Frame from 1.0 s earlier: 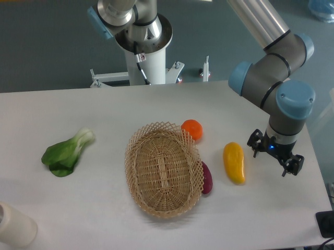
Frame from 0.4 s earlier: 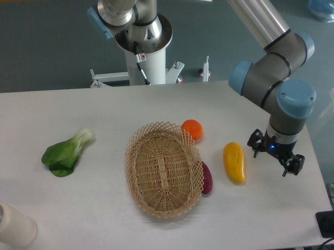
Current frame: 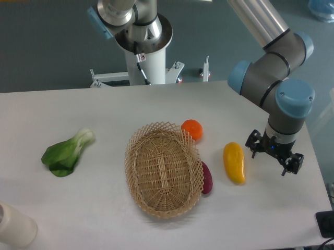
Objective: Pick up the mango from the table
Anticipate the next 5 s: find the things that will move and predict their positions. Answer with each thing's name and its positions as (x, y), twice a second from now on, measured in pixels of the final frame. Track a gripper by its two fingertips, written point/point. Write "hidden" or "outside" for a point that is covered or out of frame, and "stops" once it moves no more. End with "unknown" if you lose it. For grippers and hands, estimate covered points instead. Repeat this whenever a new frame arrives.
yellow mango: (234, 162) (234, 162) (234, 162) (234, 162) (234, 162) (234, 162) (234, 163) (234, 164) (247, 168) (257, 168) (264, 166)
gripper: (282, 172)/(255, 156) (276, 173)/(248, 160) (260, 171)/(234, 158) (253, 171)/(226, 160) (249, 167)/(222, 157) (248, 167)/(222, 157) (246, 166)/(221, 157) (242, 166)/(226, 160) (257, 171)/(240, 166) (268, 171)/(251, 163) (276, 168)/(262, 161)

